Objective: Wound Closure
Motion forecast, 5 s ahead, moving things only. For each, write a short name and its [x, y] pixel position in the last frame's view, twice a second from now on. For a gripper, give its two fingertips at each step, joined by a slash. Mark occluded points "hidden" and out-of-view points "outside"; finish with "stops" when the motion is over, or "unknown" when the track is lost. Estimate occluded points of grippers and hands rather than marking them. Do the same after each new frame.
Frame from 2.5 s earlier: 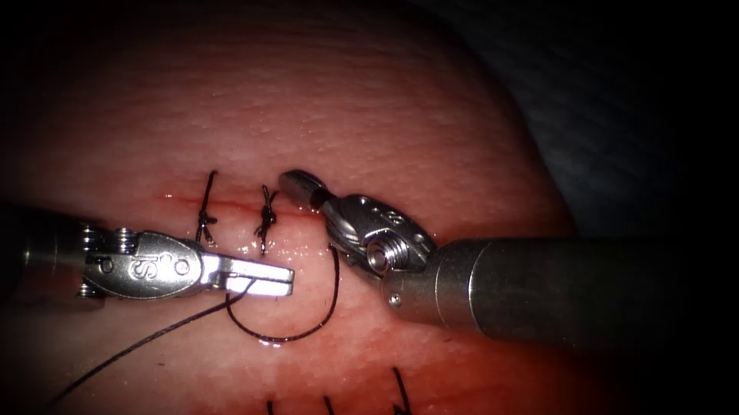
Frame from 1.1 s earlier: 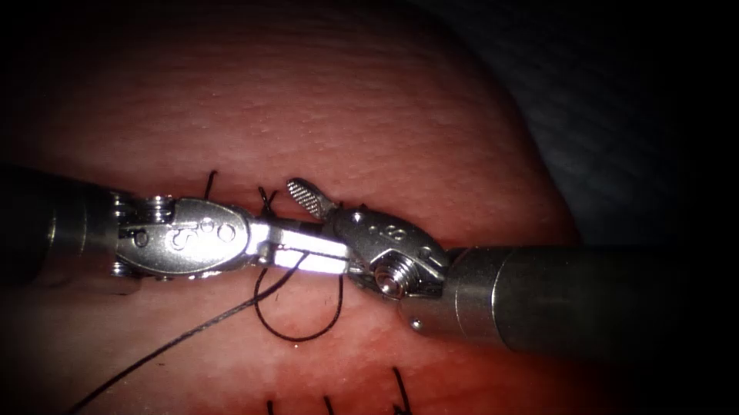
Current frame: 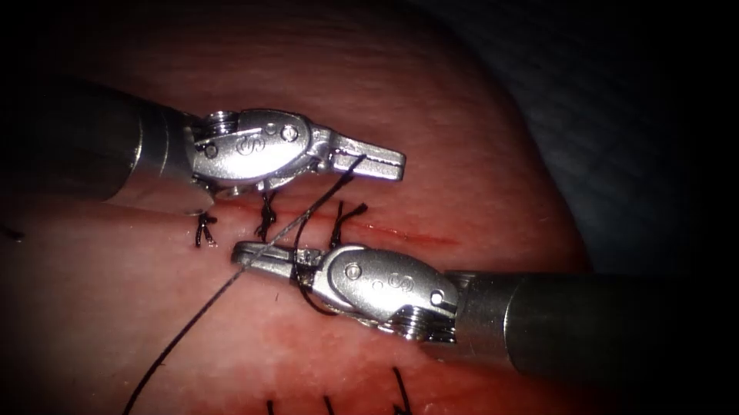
black suture thread: [259, 261] [256, 261] [234, 240] [236, 253] [242, 271] [245, 291] [244, 303] [243, 306] [245, 311] [250, 317] [252, 322]
left gripper: [405, 159]/[402, 175] [398, 161]/[395, 176] [349, 152]/[346, 168] [346, 203]/[344, 219] [350, 242]/[348, 257] [342, 266]/[340, 281] [334, 277]/[331, 290] [339, 273]/[337, 287] [342, 278]/[340, 291] [345, 284]/[342, 299] [345, 295]/[342, 310]
right gripper: [233, 257]/[237, 246] [242, 249]/[245, 236] [286, 226]/[290, 216] [305, 197]/[310, 184] [314, 177]/[321, 165] [315, 188]/[342, 169] [315, 206]/[361, 184] [316, 210]/[359, 199] [319, 217]/[361, 213] [326, 221]/[369, 219] [350, 217]/[375, 215]

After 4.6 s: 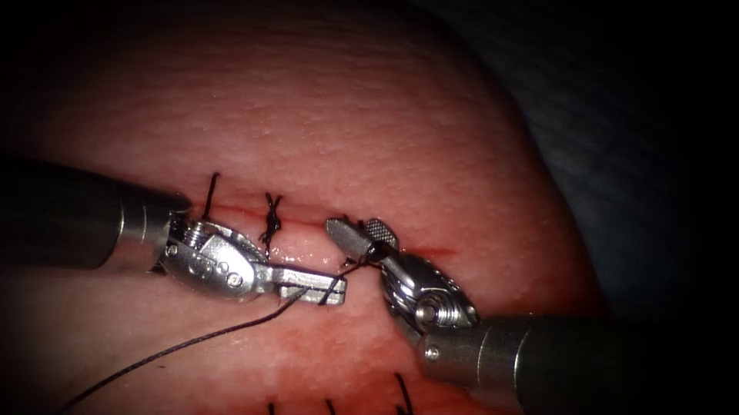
black suture thread: [251, 318] [253, 323] [253, 320] [244, 294] [241, 245] [268, 208] [299, 192] [310, 193] stops
left gripper: [345, 285]/[343, 300] [345, 297]/[342, 312] [343, 296]/[340, 311] [332, 259]/[330, 274] [326, 182]/[325, 197] [349, 107]/[348, 121] [372, 55]/[372, 67] [377, 29]/[377, 40] [376, 17]/[376, 28] stops
right gripper: [328, 221]/[371, 219] [356, 216]/[376, 214] [364, 205]/[372, 201] [364, 201]/[372, 195] [356, 221]/[365, 216] [345, 238]/[356, 233] [335, 249]/[344, 243] [325, 259]/[335, 252] [324, 263]/[334, 257] stops

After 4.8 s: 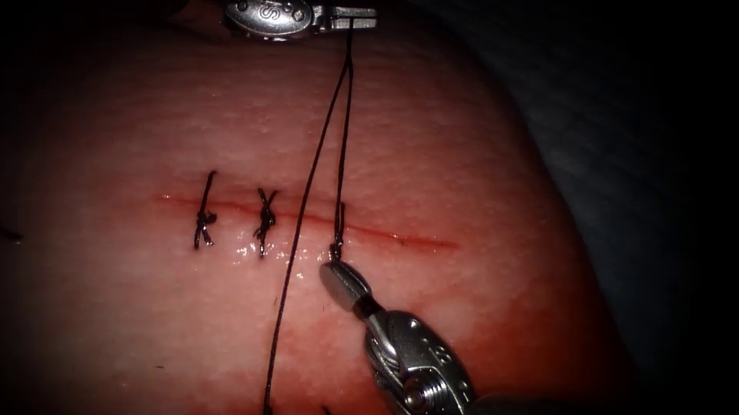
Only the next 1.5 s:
right gripper: [322, 267]/[333, 262] [321, 264]/[331, 258] [308, 270]/[347, 255] [300, 274]/[356, 252]

